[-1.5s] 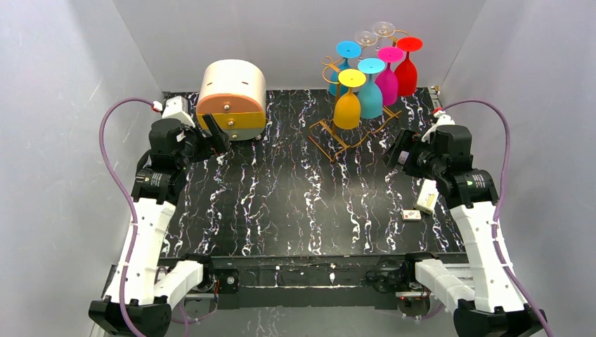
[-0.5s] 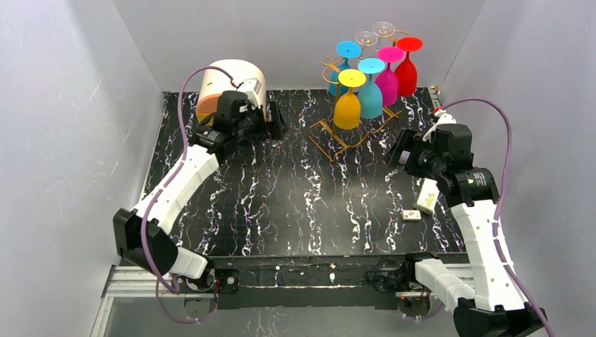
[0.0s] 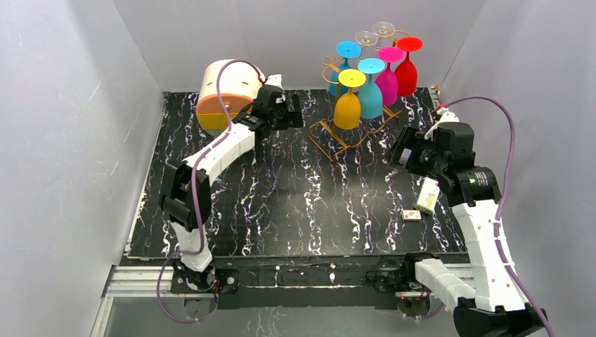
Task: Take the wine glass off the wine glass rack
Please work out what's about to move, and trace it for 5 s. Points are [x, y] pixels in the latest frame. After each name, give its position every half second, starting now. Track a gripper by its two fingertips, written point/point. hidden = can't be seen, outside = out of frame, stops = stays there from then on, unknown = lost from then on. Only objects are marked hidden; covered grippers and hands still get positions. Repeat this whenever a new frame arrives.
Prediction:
yellow wine glass: [348, 101] [348, 101] [348, 101] [348, 101] [348, 101] [348, 101] [349, 101] [355, 98] [356, 95] [359, 101] [357, 115]
white and orange cylindrical drawer box: [229, 98] [218, 98] [206, 99] [202, 99] [207, 99] stops
robot's left gripper: [275, 121]/[301, 119] [267, 113]/[293, 113] [238, 124]/[264, 124] [235, 125]/[263, 125] [234, 139]/[261, 139] [234, 147]/[261, 145] [232, 151]/[258, 149] [230, 154]/[257, 152] [230, 160]/[257, 157] stops
robot's right gripper: [386, 154]/[413, 162] [386, 150]/[412, 157] [376, 121]/[399, 131] [362, 83]/[374, 96] [360, 79]/[366, 87] [363, 76]/[366, 81] [361, 77]/[363, 80] [362, 74]/[362, 74] [368, 70]/[368, 70] [372, 78]/[372, 78] [368, 100]/[368, 100]

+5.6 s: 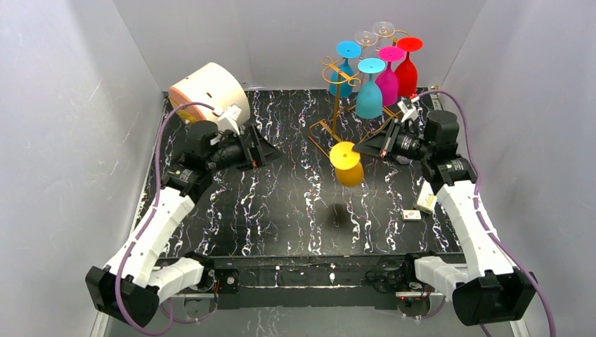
yellow wine glass: [347, 164] [327, 181] [322, 178] [316, 177] [309, 176] [309, 174] [308, 176] [302, 186] [299, 186] stops
robot's left gripper: [267, 159]/[285, 154] [306, 174]/[315, 174] [313, 177]/[316, 177] [316, 179]/[317, 179] [311, 182]/[311, 182] [312, 180]/[312, 180] [287, 166]/[308, 170] [245, 154]/[270, 148] [263, 154]/[283, 148] [275, 168]/[286, 165] [281, 175]/[287, 175]
robot's right gripper: [353, 147]/[353, 147] [331, 167]/[331, 167] [327, 165]/[327, 165] [326, 166]/[326, 166] [324, 171]/[326, 170] [318, 182]/[318, 182] [316, 187]/[316, 187] [316, 213]/[316, 213] [315, 215]/[315, 215] [317, 211]/[317, 211] [318, 211]/[318, 211]

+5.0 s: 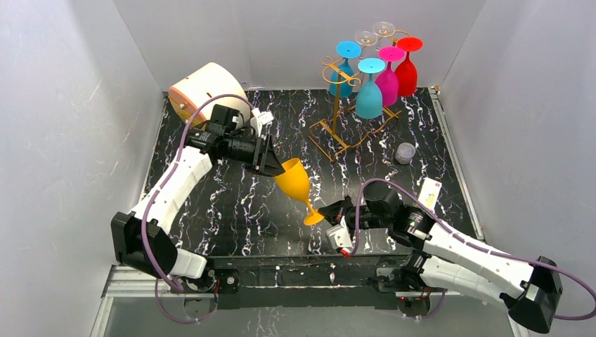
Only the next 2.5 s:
yellow wine glass: [298, 188] [291, 181] [284, 173] [272, 168] [257, 164] [253, 161]
robot's left gripper: [282, 176]/[287, 176] [282, 175]/[283, 175] [271, 162]/[272, 162] [249, 160]/[251, 160] [239, 155]/[240, 155] [232, 148]/[233, 148]
robot's right gripper: [318, 211]/[318, 211] [319, 212]/[318, 209] [322, 216]/[319, 207] [324, 204]/[330, 186] [334, 172]/[360, 165] [357, 154]/[382, 161]

